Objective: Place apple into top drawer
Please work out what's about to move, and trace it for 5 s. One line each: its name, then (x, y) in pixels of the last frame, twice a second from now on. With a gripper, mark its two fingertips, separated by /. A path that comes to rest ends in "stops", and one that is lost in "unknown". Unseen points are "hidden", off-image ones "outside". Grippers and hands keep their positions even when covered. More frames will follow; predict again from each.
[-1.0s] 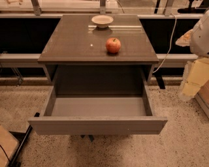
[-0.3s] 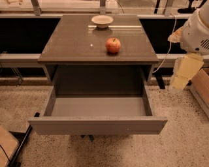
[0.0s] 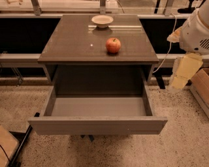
red apple: (113, 45) (113, 45) (113, 45) (113, 45) (113, 45) (113, 45) (113, 45) (114, 46) (118, 47) (123, 51) (121, 64)
robot gripper: (173, 90)/(171, 80) (155, 82)/(155, 73) (133, 65)/(133, 58) (127, 62)/(128, 55) (113, 53)/(114, 46) (105, 48)/(107, 42) (99, 48)/(102, 42) (104, 49)/(106, 43) (111, 51)/(112, 44) (116, 56)/(117, 48) (115, 71)/(116, 62)

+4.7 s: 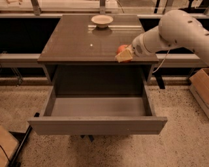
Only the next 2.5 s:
red apple: (125, 53) (119, 70) (112, 83) (107, 92) (107, 94) (108, 97)
robot gripper: (117, 59)/(119, 51) (113, 77)/(114, 68) (107, 91)/(107, 82) (102, 99)/(102, 90) (102, 101)/(103, 92) (102, 103)/(103, 95)

